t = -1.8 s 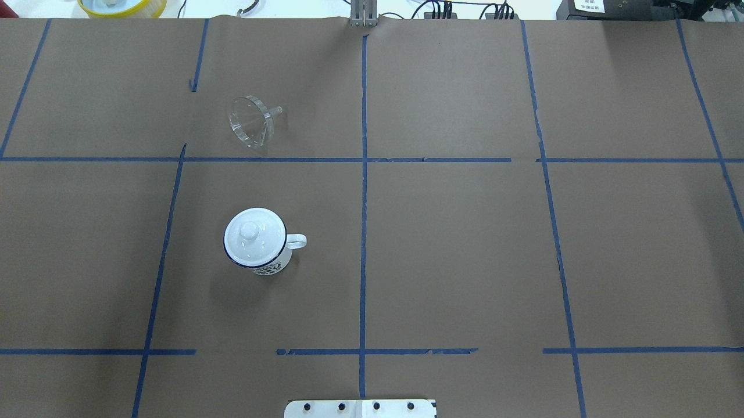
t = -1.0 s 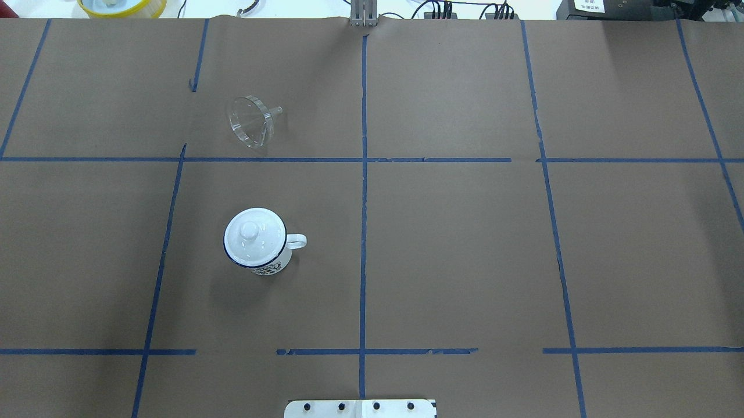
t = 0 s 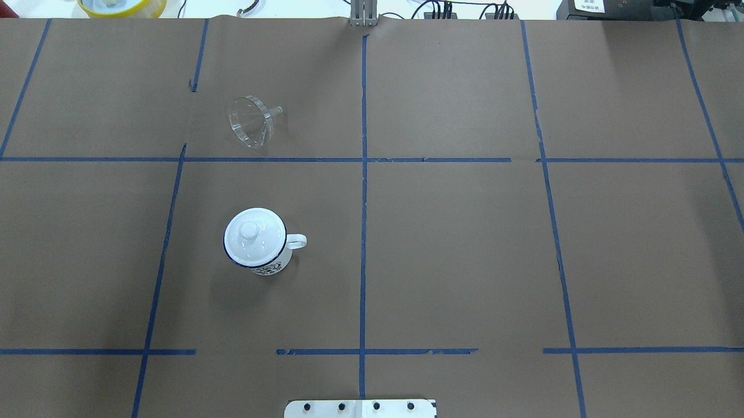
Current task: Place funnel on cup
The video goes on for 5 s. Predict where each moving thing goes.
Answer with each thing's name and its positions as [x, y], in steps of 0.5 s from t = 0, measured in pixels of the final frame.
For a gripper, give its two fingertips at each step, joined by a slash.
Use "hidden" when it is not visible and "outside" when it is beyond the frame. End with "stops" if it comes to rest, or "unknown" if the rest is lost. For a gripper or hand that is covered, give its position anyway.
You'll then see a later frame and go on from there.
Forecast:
robot's left gripper: outside outside outside outside/[51, 152] [142, 202]/[193, 175] [217, 216]/[263, 188] [234, 232]/[278, 204] [222, 240]/[262, 215] [227, 241]/[263, 218] [238, 236]/[260, 222] [239, 228]/[256, 217]

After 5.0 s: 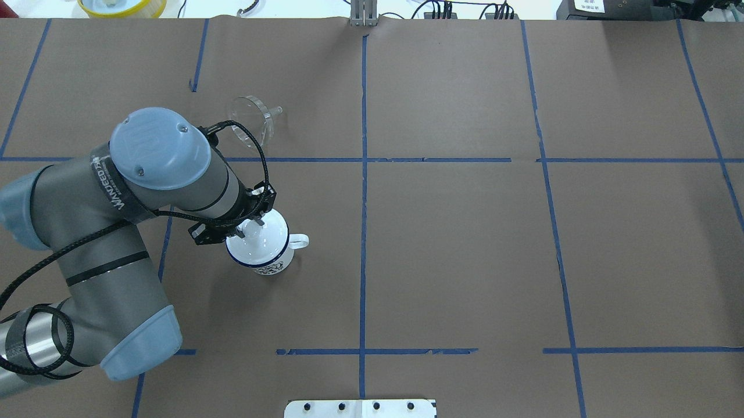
white round lid with knob: [257, 236] [219, 237] [183, 267] [185, 280] [189, 282] stops
robot's left gripper: [240, 229]/[257, 218] [209, 214]/[227, 203] [161, 266]/[180, 256] [174, 278]/[192, 269] [176, 280]/[193, 272] [171, 281]/[198, 268] [150, 259]/[195, 232] [219, 186]/[250, 151] [235, 146]/[251, 110] [232, 132]/[242, 96] [245, 116]/[253, 81]

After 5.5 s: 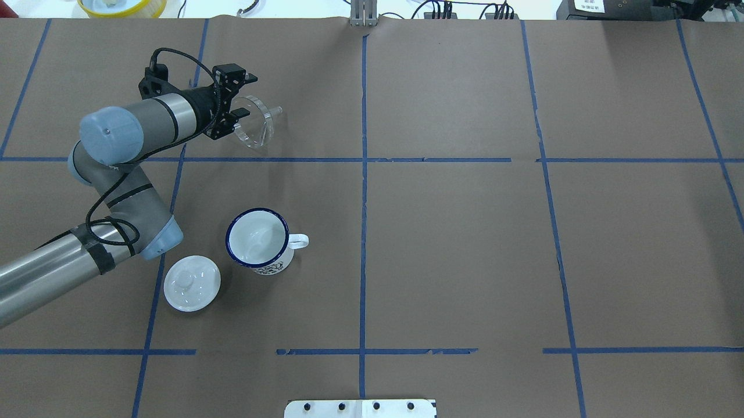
clear glass funnel: [253, 121] [260, 119] [267, 117] [264, 158] [256, 225] [250, 239] [248, 239] [248, 238] [250, 237] stops
robot's left gripper: [251, 107]/[257, 82] [261, 87]/[261, 85] [281, 72]/[281, 70] [281, 125]/[282, 123] [277, 206]/[279, 204] [271, 216]/[272, 214] [273, 221]/[274, 219] [273, 221]/[274, 220] [277, 220]/[279, 219] stops

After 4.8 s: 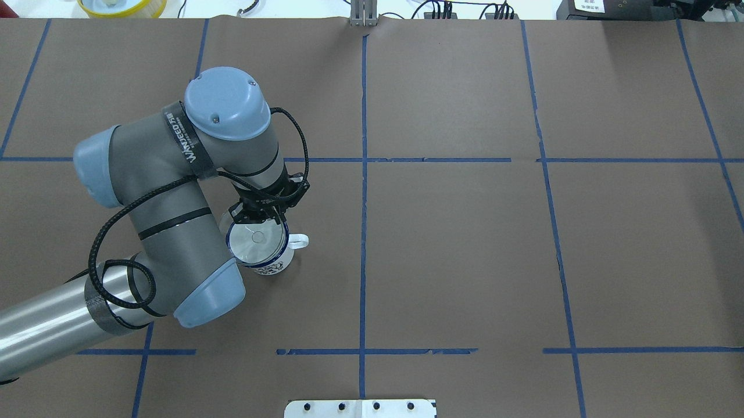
robot's left gripper: [280, 220]/[282, 219] [280, 220]/[282, 219] [279, 221]/[283, 220] [261, 226]/[299, 208] [208, 173]/[258, 160] [42, 123]/[95, 121] outside outside outside outside outside

